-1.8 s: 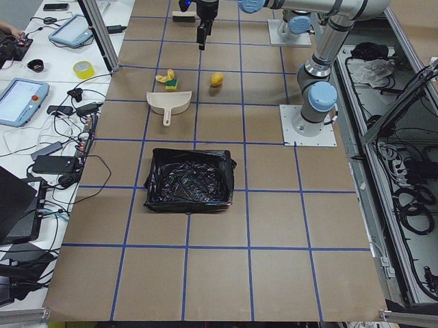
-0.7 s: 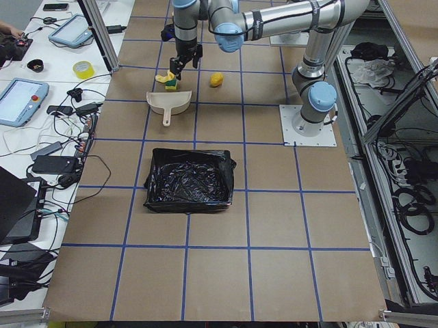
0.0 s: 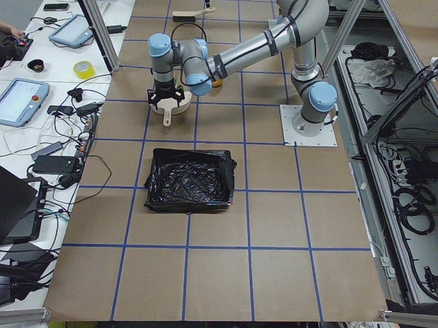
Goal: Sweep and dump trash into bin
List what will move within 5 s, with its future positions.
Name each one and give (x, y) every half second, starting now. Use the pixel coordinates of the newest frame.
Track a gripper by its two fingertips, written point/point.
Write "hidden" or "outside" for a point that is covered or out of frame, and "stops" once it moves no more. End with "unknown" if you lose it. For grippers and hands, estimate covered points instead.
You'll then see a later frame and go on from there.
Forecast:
beige dustpan: (168, 105) (168, 105) (168, 105) (168, 105) (169, 103) (171, 100) (172, 99) (172, 99) (172, 98) (182, 100) (192, 103)
hand brush with black bristles: (190, 15) (190, 15) (190, 14) (190, 14) (189, 17) (188, 30) hidden hidden hidden hidden hidden
curved croissant piece: hidden hidden hidden hidden hidden hidden hidden hidden (159, 93) (169, 95) (180, 97)
robot's left gripper: (157, 110)/(177, 108) (160, 120)/(178, 118) (161, 123)/(178, 122) (163, 122)/(177, 122) (165, 121)/(176, 121) (168, 117)/(174, 117) (169, 116)/(175, 116) (169, 117)/(175, 116) (169, 116)/(175, 116) (171, 117)/(178, 117) (186, 123)/(193, 122)
robot's right gripper: (209, 11)/(207, 4) (213, 18)/(211, 11) (212, 17)/(212, 14) (212, 16)/(212, 14) (212, 14)/(211, 11) (211, 29)/(211, 25) (209, 54)/(209, 51) (210, 74)/(209, 71) (212, 82)/(211, 79) (224, 60)/(223, 57) (243, 49)/(244, 46)

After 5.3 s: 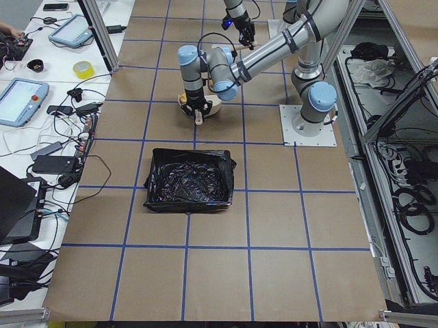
beige dustpan: (199, 104) (209, 101) (211, 99) (208, 99) (204, 99) (196, 98) (188, 97) (189, 122) (192, 151) (194, 180) (195, 184)
hand brush with black bristles: (229, 55) hidden hidden (201, 84) (193, 66) (186, 39) (178, 13) (180, 10) (182, 12) (185, 14) (185, 14)
curved croissant piece: (188, 98) (197, 95) hidden hidden hidden hidden (177, 96) (180, 120) (184, 149) (187, 177) (183, 178)
orange-yellow potato-shaped lump: hidden hidden hidden (223, 96) (219, 94) (212, 91) (205, 88) hidden hidden hidden (201, 163)
robot's left gripper: (199, 121)/(206, 121) (211, 118)/(217, 117) (211, 116)/(218, 115) (208, 116)/(215, 115) (207, 115)/(213, 114) (205, 117)/(211, 116) (195, 117)/(202, 116) (202, 143)/(209, 139) (217, 178)/(224, 173) (224, 198)/(231, 192) (214, 187)/(223, 183)
robot's right gripper: (254, 52)/(256, 49) (250, 70)/(252, 67) (236, 86)/(237, 84) (233, 88)/(234, 85) (220, 65)/(221, 63) (205, 29)/(206, 26) (200, 10)/(200, 7) (201, 9)/(201, 7) (204, 12)/(204, 10) stops

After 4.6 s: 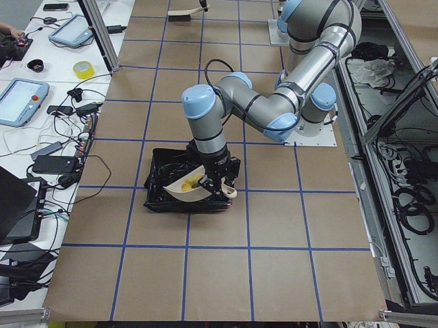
beige dustpan: (195, 187) (194, 183) (193, 178) (193, 174) (191, 168) (187, 146) (182, 125) (178, 104) (178, 101) (177, 99) (177, 96)
curved croissant piece: (188, 184) (181, 176) hidden hidden hidden hidden hidden (172, 177) stops
yellow and green sponge: (196, 182) (192, 175) (190, 176) (190, 178) stops
robot's left gripper: (223, 197)/(230, 192) (212, 184)/(220, 180) (207, 175)/(216, 172) (206, 165)/(215, 163) (204, 163)/(214, 162) (197, 162)/(207, 162) (186, 162)/(196, 162) (174, 131)/(182, 132) (167, 107)/(174, 107) (168, 108)/(175, 109) (169, 111)/(175, 112)
robot's right gripper: (207, 14)/(207, 11) (207, 14)/(207, 11) (206, 15)/(206, 9) (201, 8)/(201, 1) outside outside outside stops

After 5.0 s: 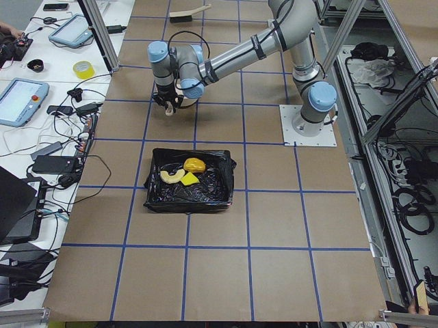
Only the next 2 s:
robot's left gripper: (169, 111)/(175, 112) (167, 114)/(174, 114) (168, 116)/(175, 117) (165, 111)/(178, 111) (167, 91)/(185, 89)

